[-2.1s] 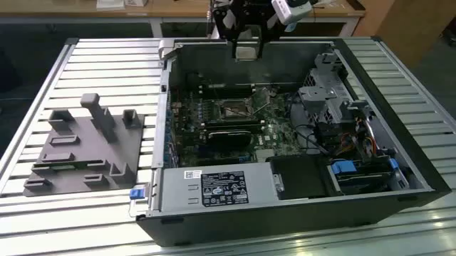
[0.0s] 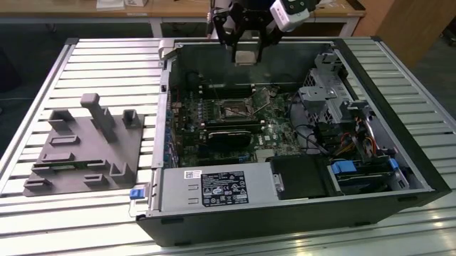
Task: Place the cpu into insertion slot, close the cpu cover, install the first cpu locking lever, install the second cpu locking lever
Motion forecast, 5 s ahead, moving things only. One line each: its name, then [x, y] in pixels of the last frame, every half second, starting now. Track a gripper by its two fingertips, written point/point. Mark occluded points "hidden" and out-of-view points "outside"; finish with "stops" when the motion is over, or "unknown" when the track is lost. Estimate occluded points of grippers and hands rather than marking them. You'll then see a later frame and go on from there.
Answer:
silver square CPU: [246, 58] [245, 60] [245, 62] [245, 64] [245, 65] [244, 67] [244, 69] [244, 71] [244, 73] stops
gripper: [255, 65]/[234, 65] [255, 67]/[234, 67] [254, 69]/[234, 69] [254, 71]/[234, 71] [254, 72]/[234, 73] [254, 74]/[233, 74] [253, 76]/[233, 76] [253, 77]/[233, 78] [253, 79]/[233, 79] stops

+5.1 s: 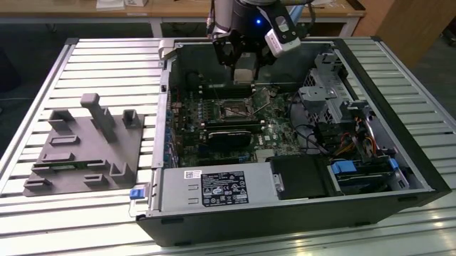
silver square CPU: [244, 76] [243, 77] [243, 79] [243, 80] [243, 82] [243, 85] [242, 88] [242, 90] [242, 93] [241, 96] [241, 98]
gripper: [252, 82]/[233, 82] [252, 83]/[233, 84] [252, 85]/[233, 85] [252, 86]/[232, 86] [251, 88]/[232, 88] [251, 90]/[232, 91] [250, 93]/[232, 93] [250, 96]/[232, 96] [250, 98]/[232, 99] [249, 101]/[231, 101] [249, 103]/[231, 104]

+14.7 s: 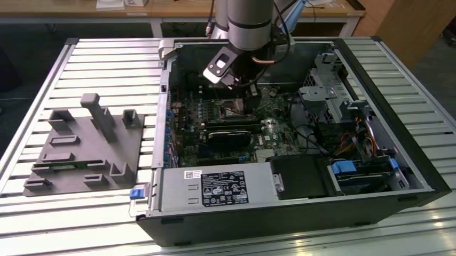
silver square CPU: [243, 104] [242, 103] [241, 103] [240, 102] [239, 102] [237, 103] [236, 103] [236, 105] [234, 106] stops
gripper: [247, 117]/[243, 104] [246, 115]/[242, 102] [246, 115]/[242, 102] [244, 114]/[241, 101] [242, 113]/[239, 100] [241, 113]/[238, 101] [239, 114]/[237, 102] [239, 115]/[237, 103] [237, 116]/[235, 104] stops

